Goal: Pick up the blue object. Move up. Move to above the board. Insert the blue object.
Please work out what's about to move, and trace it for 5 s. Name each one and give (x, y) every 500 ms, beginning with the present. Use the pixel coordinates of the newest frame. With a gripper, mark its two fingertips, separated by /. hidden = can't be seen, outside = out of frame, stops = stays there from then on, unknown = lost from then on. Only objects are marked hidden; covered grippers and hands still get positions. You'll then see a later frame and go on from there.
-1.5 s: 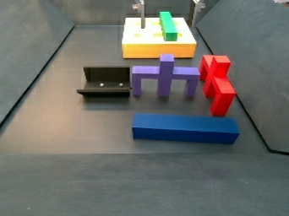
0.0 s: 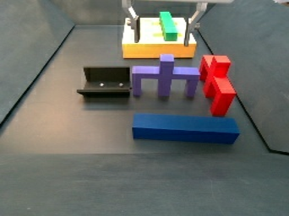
gripper: (138, 39)/(183, 43) (136, 44)/(175, 54) (130, 53)/(161, 70) (129, 59)/(149, 81) (147, 85)/(162, 112) (164, 95)/(176, 124) (175, 101)/(181, 131) (177, 110)/(183, 140) (182, 112)/(187, 143) (180, 118)/(182, 132) (183, 117)/(185, 130)

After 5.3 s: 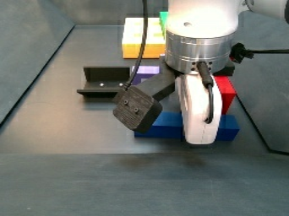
long blue block: (186, 125) (185, 123) (193, 93) (214, 17) hidden hidden hidden hidden hidden hidden hidden
gripper: (184, 117)/(186, 131) (183, 116)/(185, 129) (188, 93)/(191, 106) (211, 9)/(219, 18) outside outside outside outside outside outside outside

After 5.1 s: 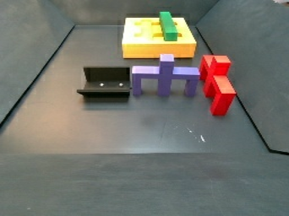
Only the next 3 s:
long blue block: hidden (151, 2) (147, 11) (147, 20) (147, 26) stops
gripper: outside outside (139, 6)/(150, 7) (140, 17)/(150, 18) (140, 22)/(151, 22) (141, 23)/(151, 23) (141, 24)/(151, 25)

